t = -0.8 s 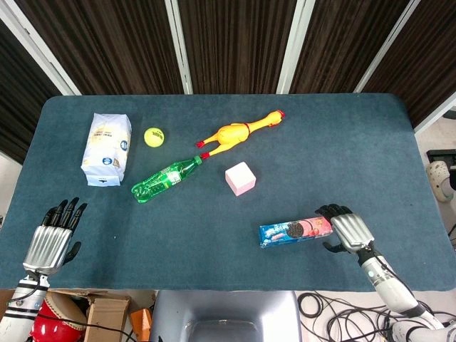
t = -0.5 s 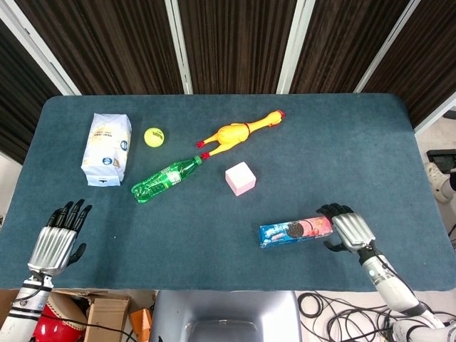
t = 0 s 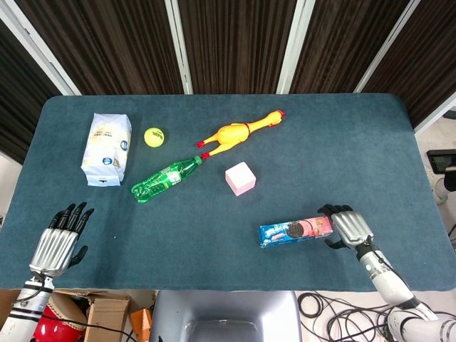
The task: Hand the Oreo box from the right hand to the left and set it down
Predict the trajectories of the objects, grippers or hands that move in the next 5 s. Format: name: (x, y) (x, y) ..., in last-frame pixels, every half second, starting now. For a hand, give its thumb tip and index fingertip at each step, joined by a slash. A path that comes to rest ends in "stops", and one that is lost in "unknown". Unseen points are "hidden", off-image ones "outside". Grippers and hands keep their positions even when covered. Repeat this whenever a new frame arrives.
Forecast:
blue and pink Oreo box: (296, 232) (295, 232) (283, 235) (254, 240) (228, 241) (201, 245) (194, 246) (186, 246) (179, 246) (178, 247) (167, 238)
left hand: (86, 247)/(93, 209) (87, 248)/(95, 212) (94, 251)/(104, 214) (117, 256)/(131, 216) (138, 258)/(155, 218) (143, 260)/(159, 219) (146, 264)/(162, 224) (152, 268)/(169, 227) (158, 268)/(172, 233) (159, 268)/(171, 237) (146, 259)/(159, 228)
right hand: (326, 240)/(318, 212) (324, 240)/(320, 216) (314, 241)/(311, 219) (287, 243)/(283, 221) (259, 245)/(254, 221) (238, 249)/(232, 224) (232, 248)/(225, 223) (223, 248)/(216, 223) (218, 248)/(210, 222) (220, 247)/(209, 219) (241, 249)/(228, 206)

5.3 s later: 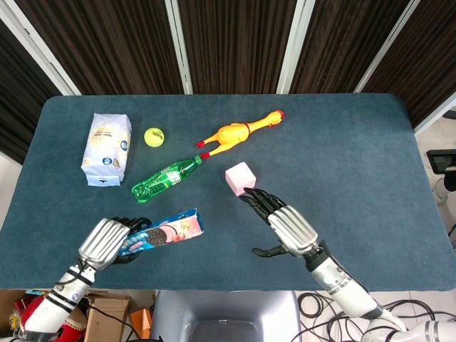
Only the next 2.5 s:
blue and pink Oreo box: (161, 232) (137, 226) (133, 234) (130, 229) stops
left hand: (138, 254)/(151, 222) (114, 244)/(126, 216) (106, 252)/(123, 222) (101, 244)/(114, 206) (81, 259)/(86, 217) (65, 279)/(65, 236)
right hand: (253, 250)/(239, 197) (309, 248)/(301, 198) (326, 262)/(320, 215) (332, 267)/(326, 220) (351, 276)/(354, 230) (371, 283)/(385, 238)

